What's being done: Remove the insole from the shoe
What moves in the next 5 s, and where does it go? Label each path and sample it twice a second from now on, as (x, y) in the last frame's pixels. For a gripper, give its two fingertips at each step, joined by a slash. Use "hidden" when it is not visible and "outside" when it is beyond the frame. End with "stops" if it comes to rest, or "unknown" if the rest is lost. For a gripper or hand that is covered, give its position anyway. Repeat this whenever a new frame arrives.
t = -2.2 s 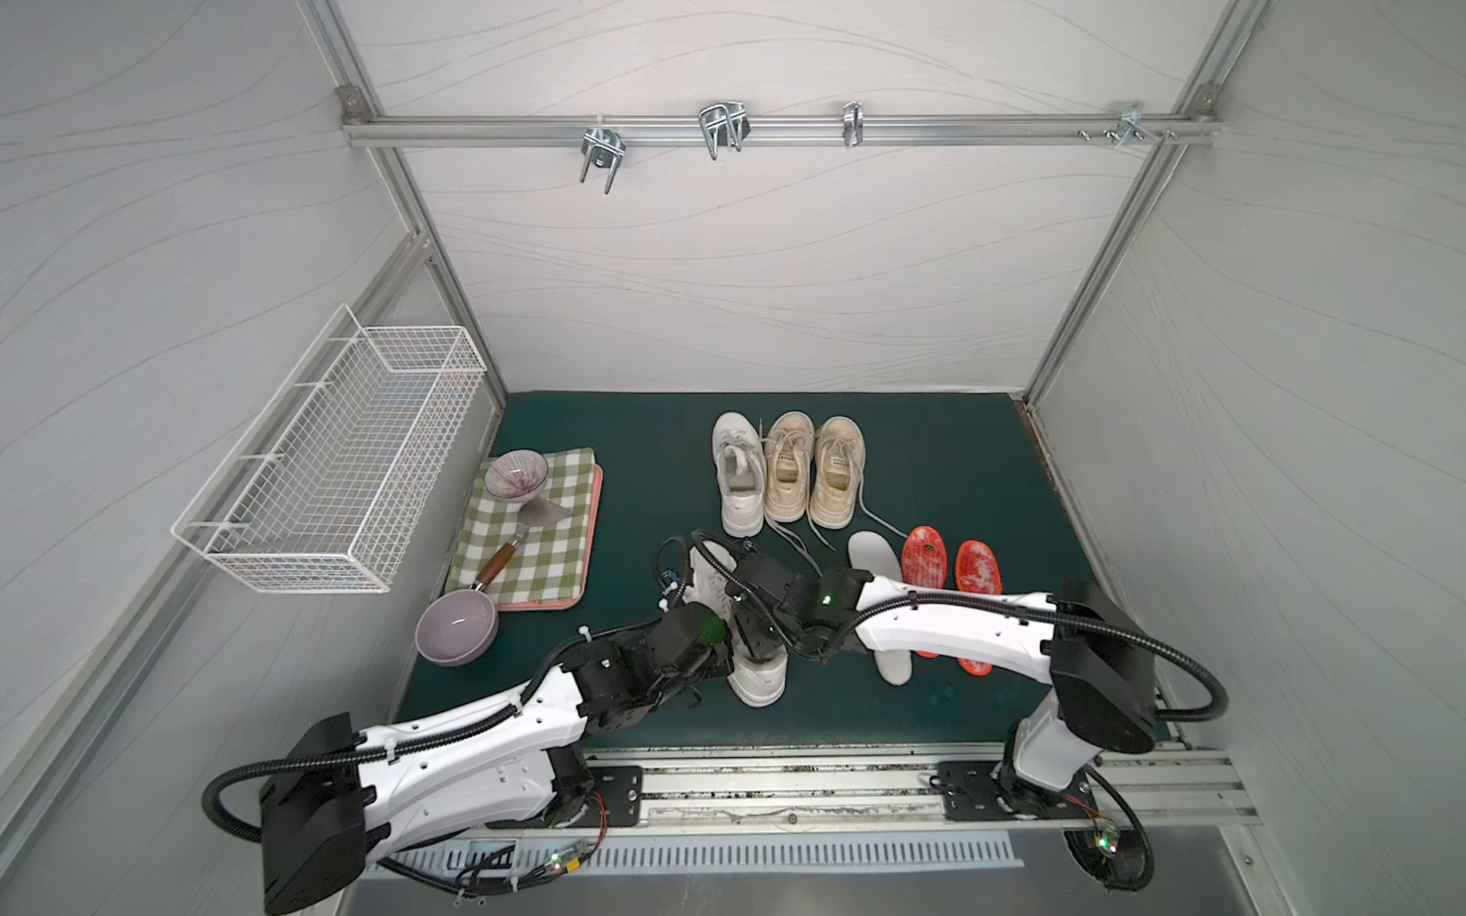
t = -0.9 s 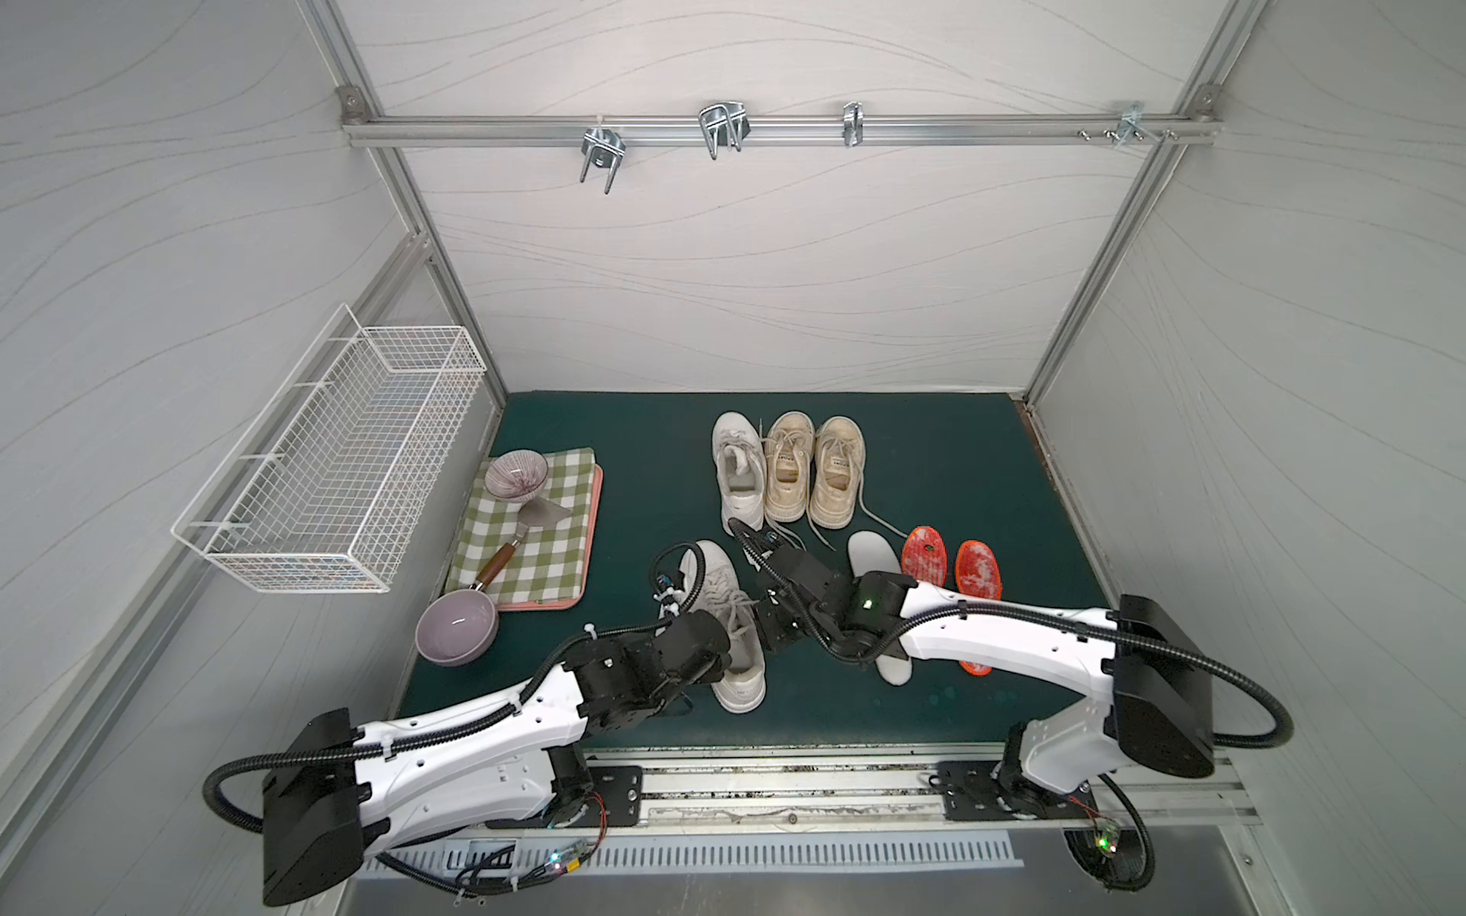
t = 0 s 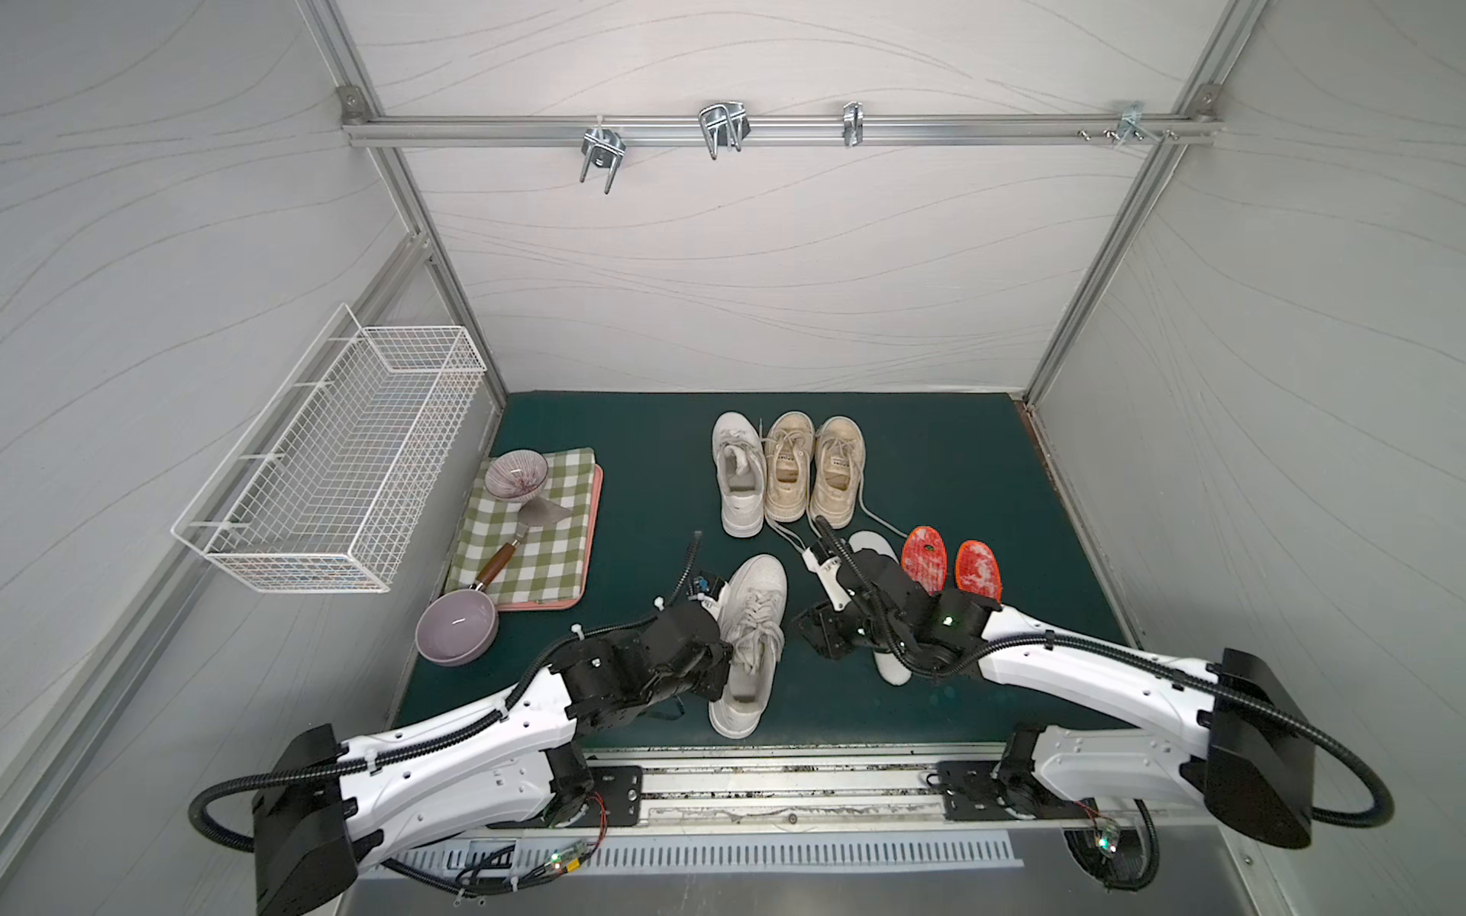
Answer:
right gripper: (797, 621)/(825, 657) (795, 660)/(820, 682) (785, 646)/(814, 677) (782, 636)/(814, 675) (780, 630)/(811, 673) (781, 627)/(810, 672) (778, 625)/(806, 667) (772, 619)/(800, 661) (767, 614)/(795, 657) (779, 600)/(797, 643) (807, 583)/(823, 624)

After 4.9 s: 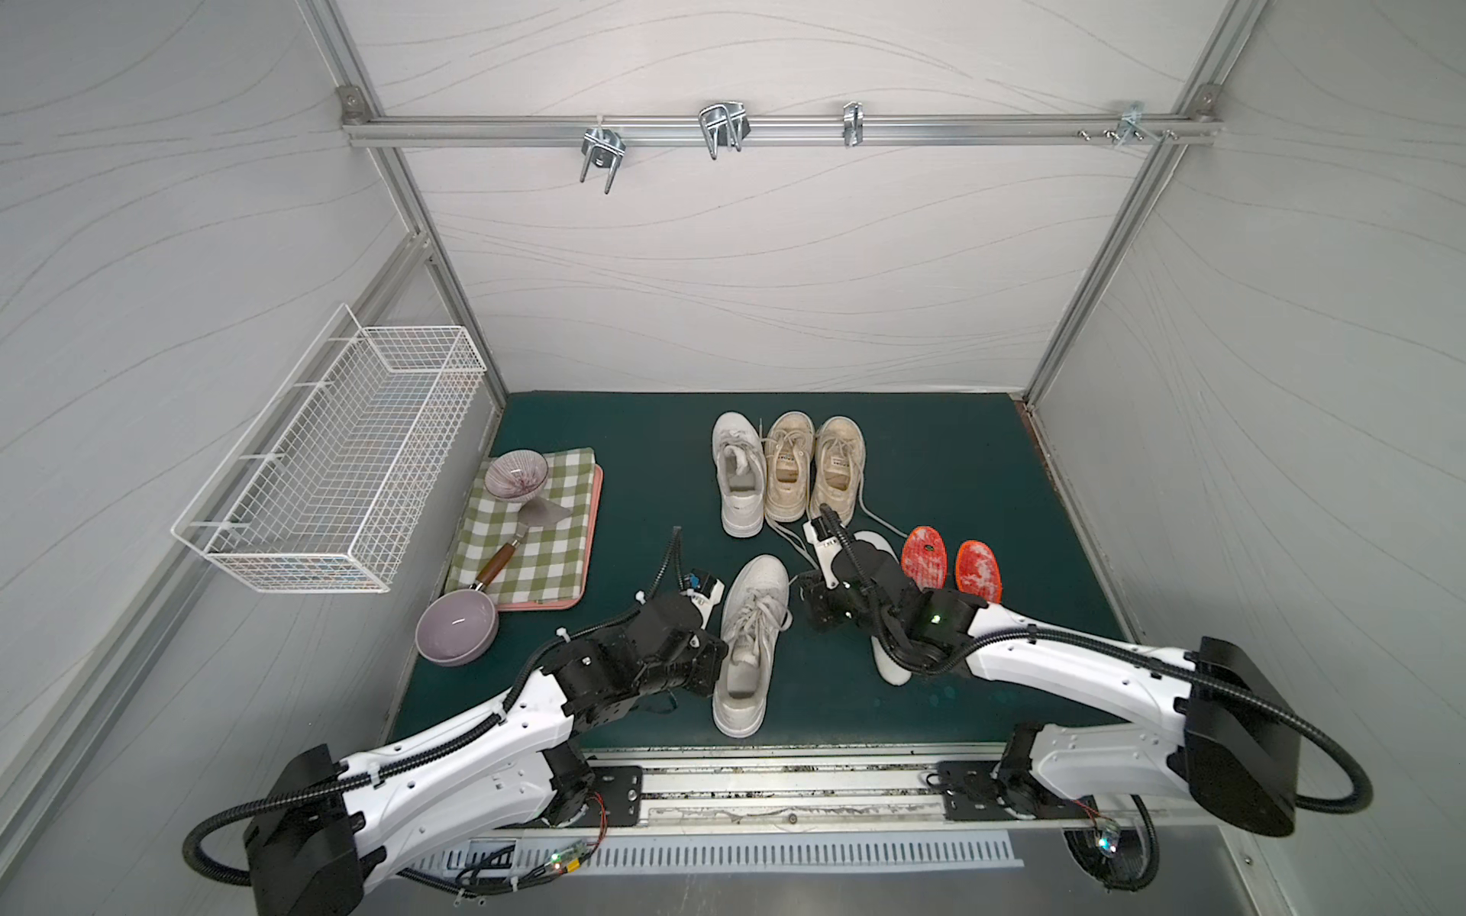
right gripper: (802, 586)/(820, 627) (829, 570)/(836, 609) (783, 630)/(809, 660) (765, 611)/(799, 643) (787, 582)/(814, 614) (765, 630)/(793, 657) (773, 622)/(792, 649) (785, 614)/(799, 640) (802, 604)/(815, 631) (820, 593)/(830, 619) (840, 580)/(847, 602)

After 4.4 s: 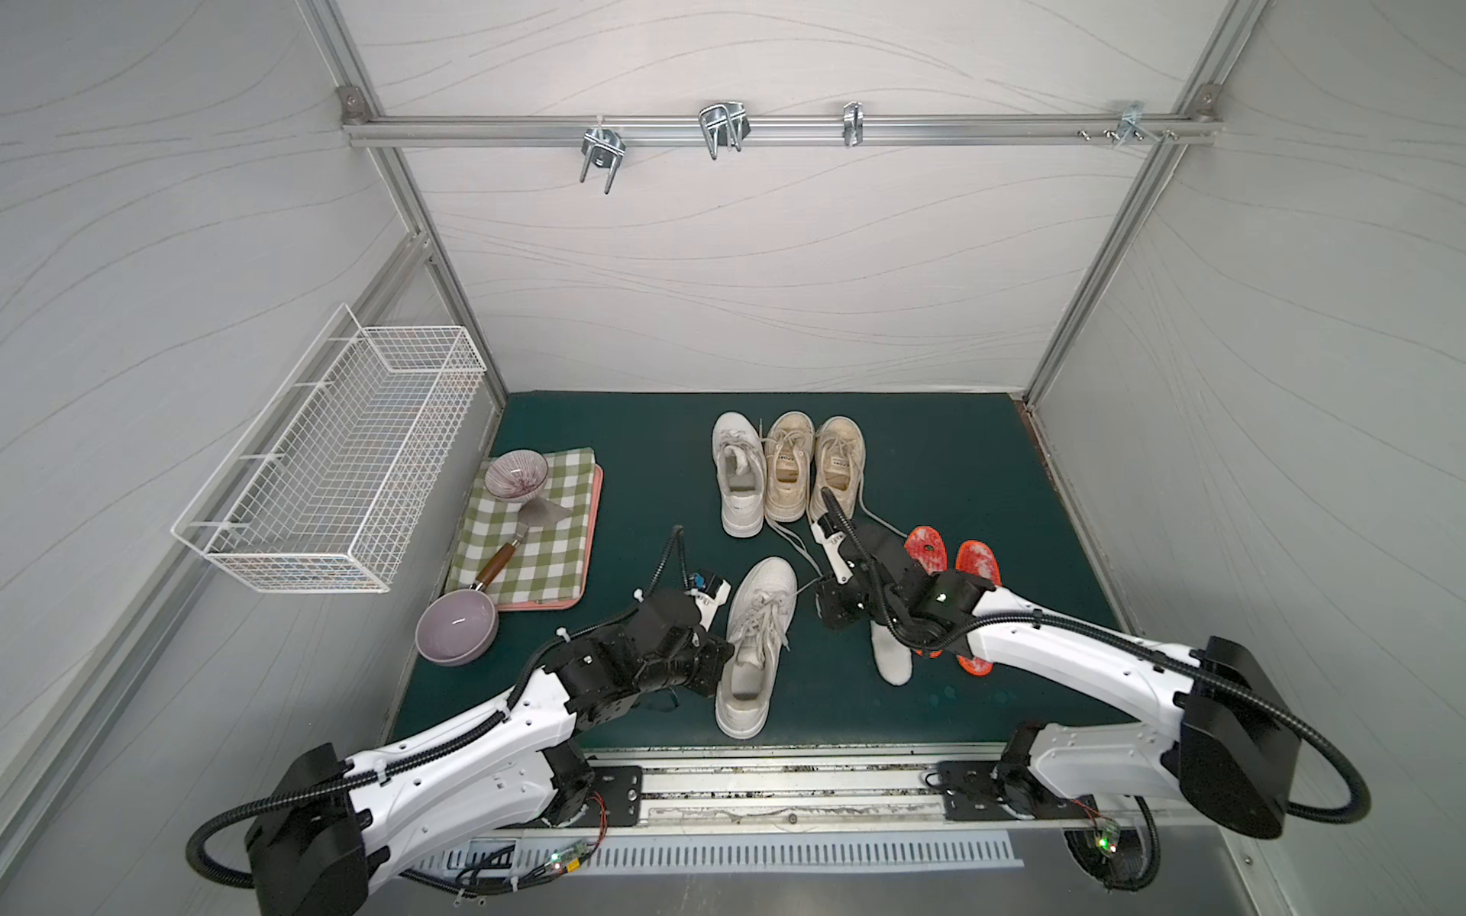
right gripper: (816, 595)/(827, 623) (836, 582)/(844, 605) (856, 569)/(860, 588) (843, 556)/(850, 580) (794, 587)/(815, 614) (770, 624)/(795, 650) (767, 617)/(785, 644) (789, 611)/(797, 632) (841, 575)/(845, 598) (816, 579)/(834, 611) (742, 618)/(772, 646)

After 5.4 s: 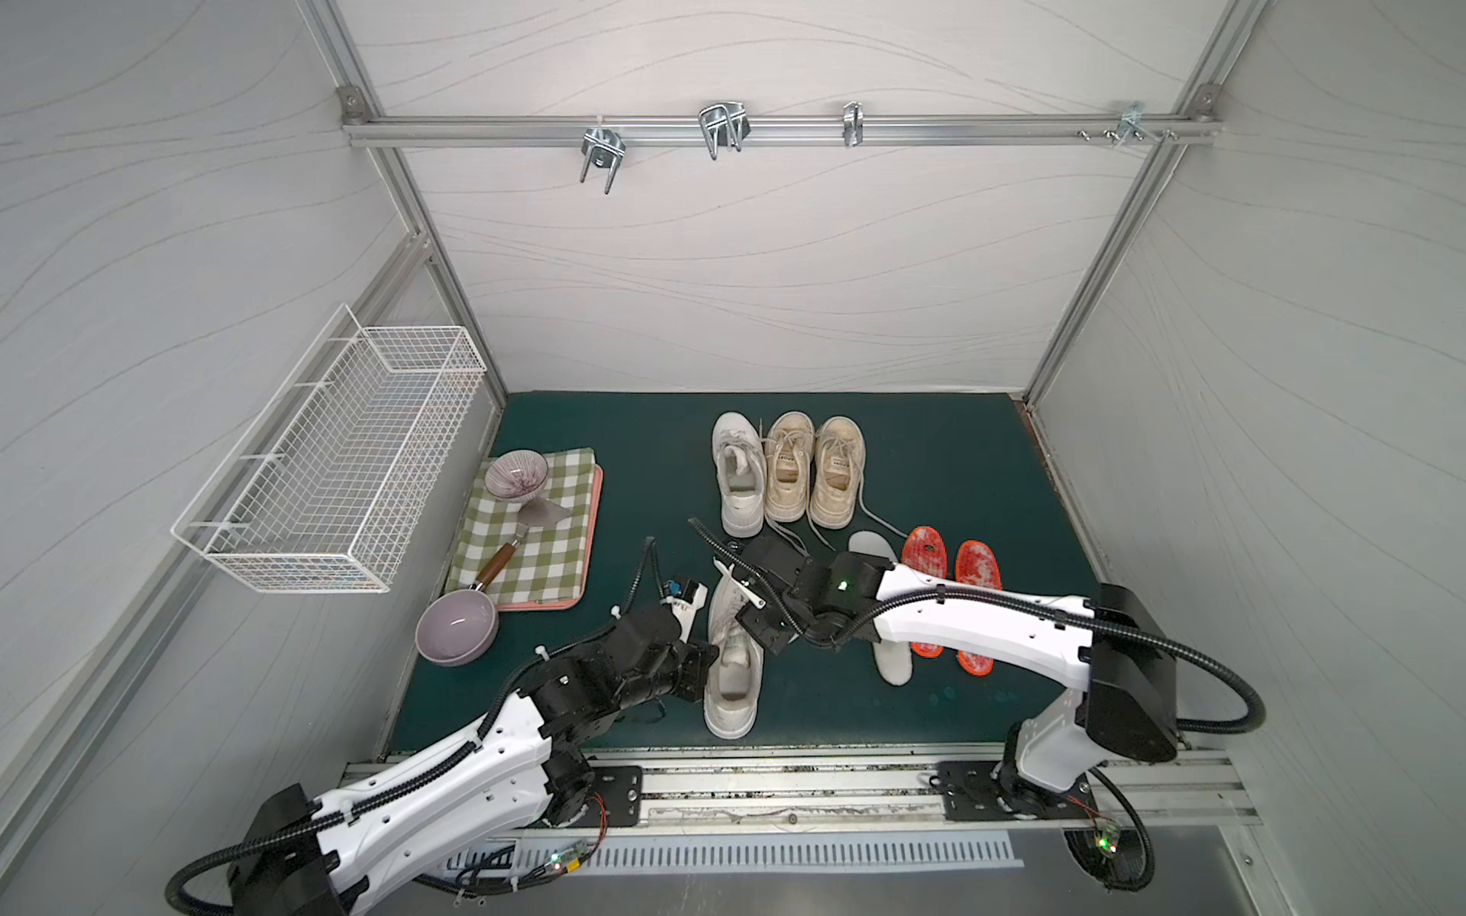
right gripper: (738, 621)/(772, 653) (735, 623)/(765, 653) (738, 625)/(761, 648) (740, 623)/(758, 641) (747, 613)/(758, 624) (746, 588)/(755, 595) (724, 550)/(733, 557) (690, 510)/(701, 517) (699, 513)/(711, 521) (732, 592)/(750, 613) (741, 626)/(763, 655)

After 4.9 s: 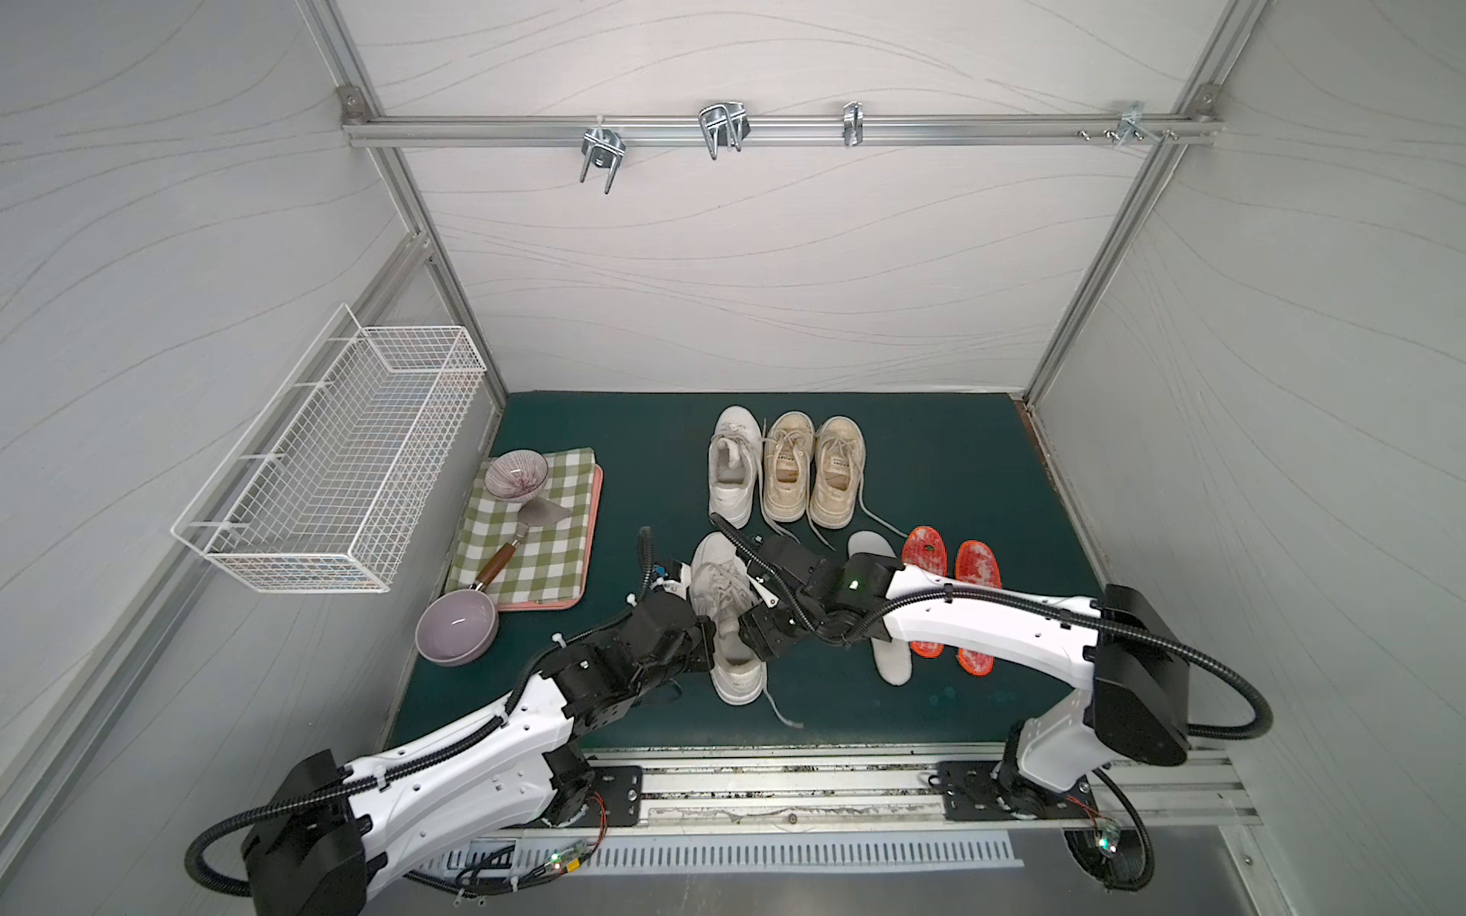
right gripper: (742, 630)/(765, 660) (735, 611)/(756, 639) (747, 607)/(763, 633) (754, 605)/(767, 630) (756, 613)/(778, 649) (739, 639)/(766, 674) (742, 636)/(763, 663) (742, 635)/(761, 657) stops

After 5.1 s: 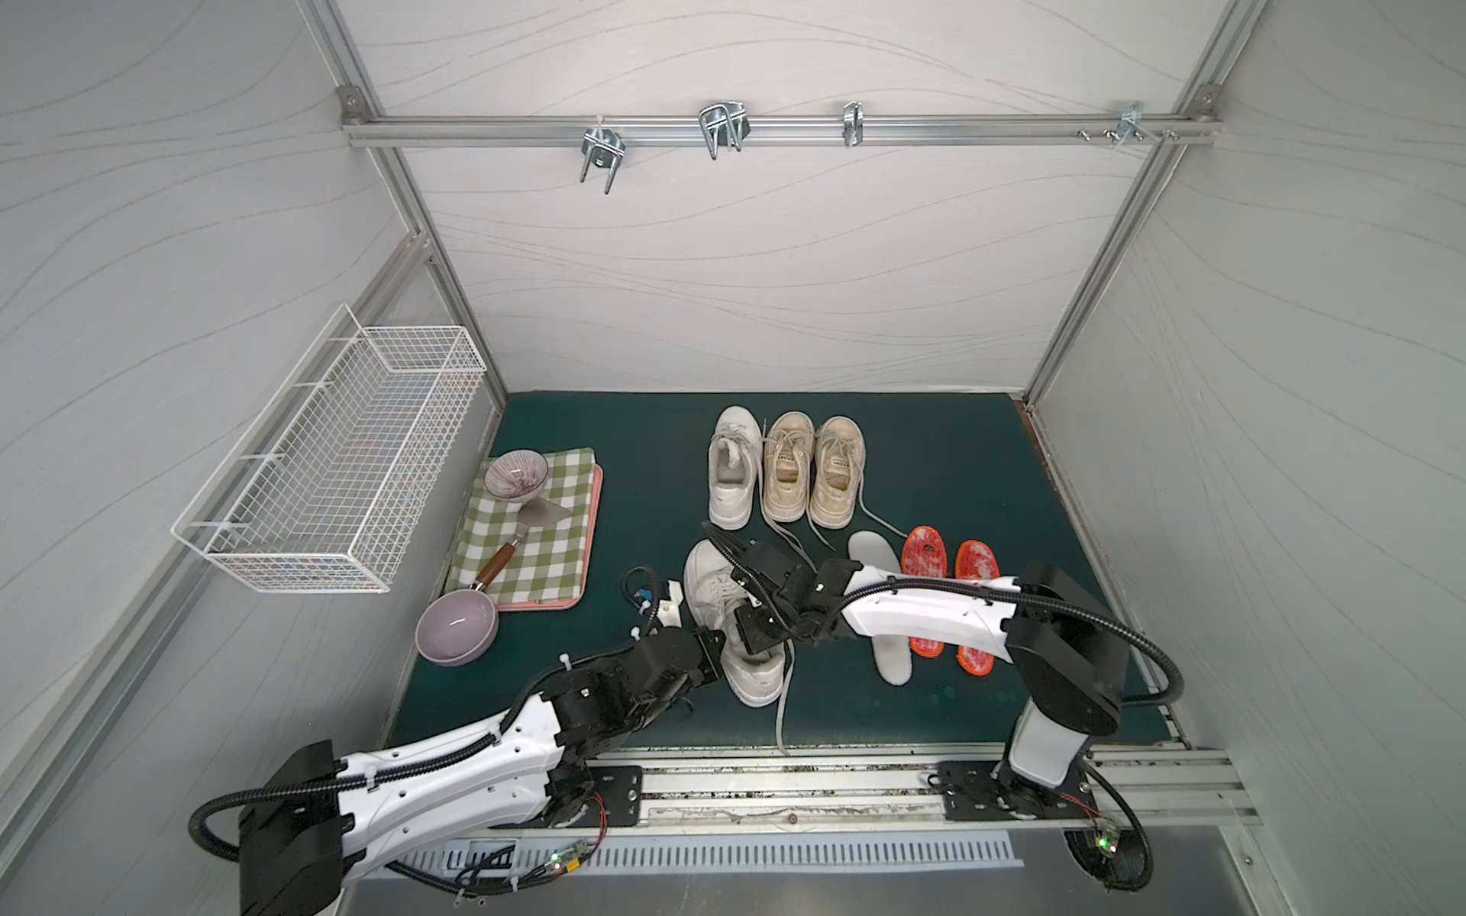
left gripper: (722, 634)/(719, 653) (722, 637)/(719, 655) (722, 637)/(719, 655) (724, 631)/(723, 651) (734, 636)/(729, 662) (748, 640)/(737, 673) (756, 634)/(742, 669) stops

